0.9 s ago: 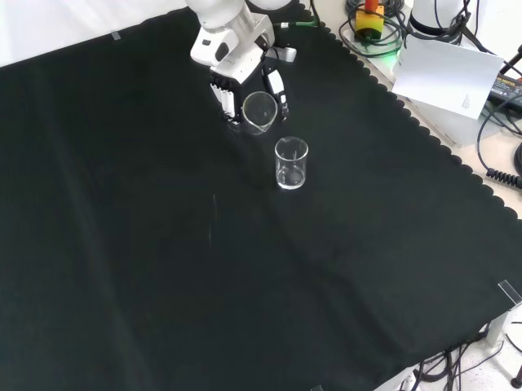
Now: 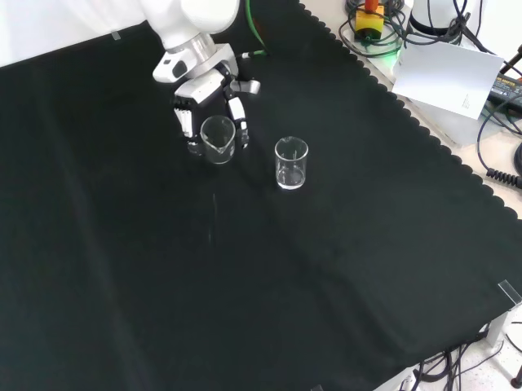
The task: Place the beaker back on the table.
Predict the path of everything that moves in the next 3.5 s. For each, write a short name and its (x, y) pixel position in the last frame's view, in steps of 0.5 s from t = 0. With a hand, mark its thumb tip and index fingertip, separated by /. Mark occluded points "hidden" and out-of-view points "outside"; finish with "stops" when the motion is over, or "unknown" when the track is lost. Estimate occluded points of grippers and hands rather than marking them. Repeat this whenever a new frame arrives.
clear glass beaker with spout: (218, 139) (210, 158) (206, 167) (204, 171) (205, 165) stops
white robot hand: (245, 145)/(196, 152) (235, 163)/(188, 170) (232, 171)/(184, 178) (229, 173)/(184, 183) (230, 166)/(178, 179) (230, 160)/(174, 175) (232, 148)/(171, 161) (235, 125)/(168, 132)

